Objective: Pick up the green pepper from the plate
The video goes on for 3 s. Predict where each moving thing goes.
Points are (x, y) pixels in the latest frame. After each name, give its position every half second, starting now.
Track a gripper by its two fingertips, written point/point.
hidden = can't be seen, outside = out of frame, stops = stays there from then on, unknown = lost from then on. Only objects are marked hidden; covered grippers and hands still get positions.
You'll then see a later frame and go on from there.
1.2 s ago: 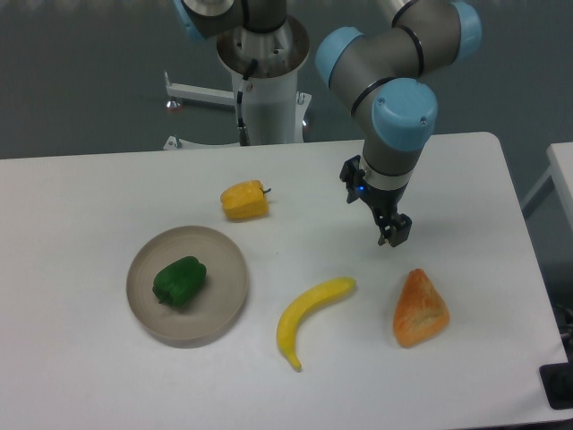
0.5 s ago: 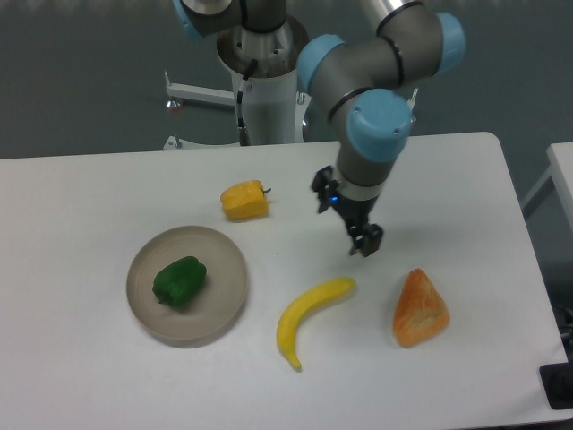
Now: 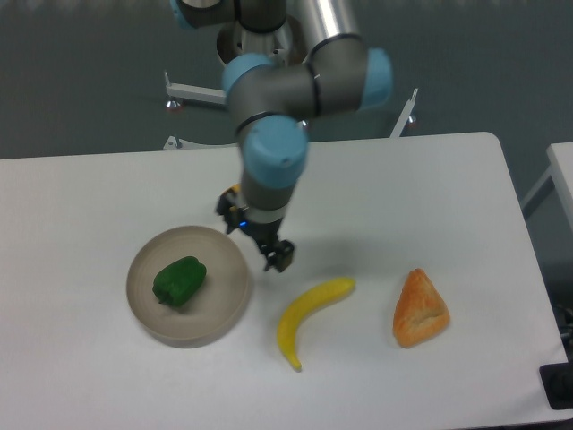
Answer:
green pepper: (180, 281) (180, 281) (180, 282) (181, 283) (248, 257) (320, 234) (352, 222)
gripper: (269, 265)/(233, 231) (212, 286)/(171, 260) (199, 293)/(160, 267) (184, 281)/(182, 280) (247, 258)/(244, 255) (323, 240)/(320, 237) (368, 220)/(365, 217)

